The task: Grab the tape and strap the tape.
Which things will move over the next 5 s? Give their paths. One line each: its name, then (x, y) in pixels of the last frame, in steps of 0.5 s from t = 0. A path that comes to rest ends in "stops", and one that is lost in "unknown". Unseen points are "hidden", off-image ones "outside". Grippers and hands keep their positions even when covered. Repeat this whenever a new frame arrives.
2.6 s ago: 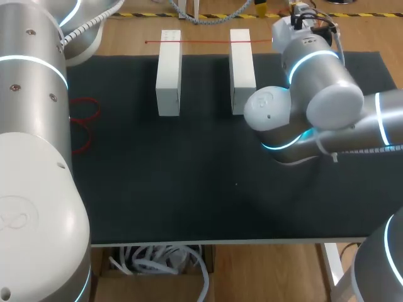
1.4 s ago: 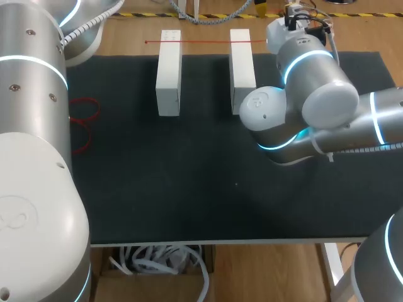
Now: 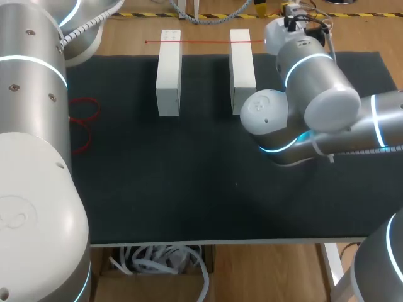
robot's right gripper: (284, 8) (282, 6) (279, 8) (276, 10) (276, 10) (274, 10) (274, 10) (276, 9) (277, 9) (280, 10) (281, 12)

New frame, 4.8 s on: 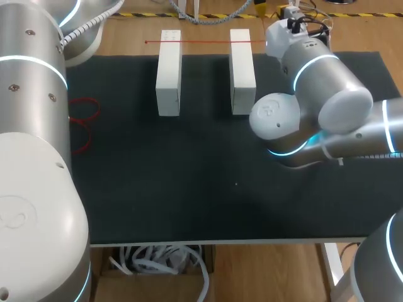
robot's right gripper: (280, 11) (284, 12) (287, 15) (289, 15) (290, 13) (289, 14) (291, 13) (287, 14) stops

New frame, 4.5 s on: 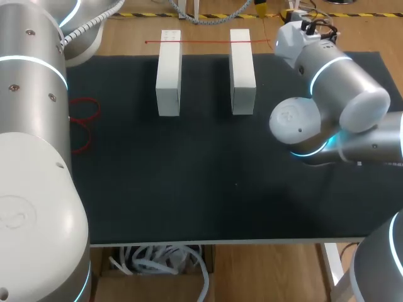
robot's right gripper: (284, 15) (286, 14) (290, 14) (296, 11) (292, 10) stops

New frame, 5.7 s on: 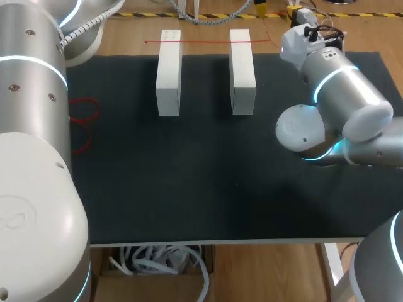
thin red string: (290, 32) (290, 32) (290, 32) (289, 33) (288, 33) (288, 33) (287, 33) (286, 33) (284, 33) (282, 33) (279, 34)
robot's right gripper: (291, 11) (291, 12) (289, 12) (288, 12) (288, 12) (286, 13) (285, 12) (284, 10) (280, 13) (277, 13) (275, 14)

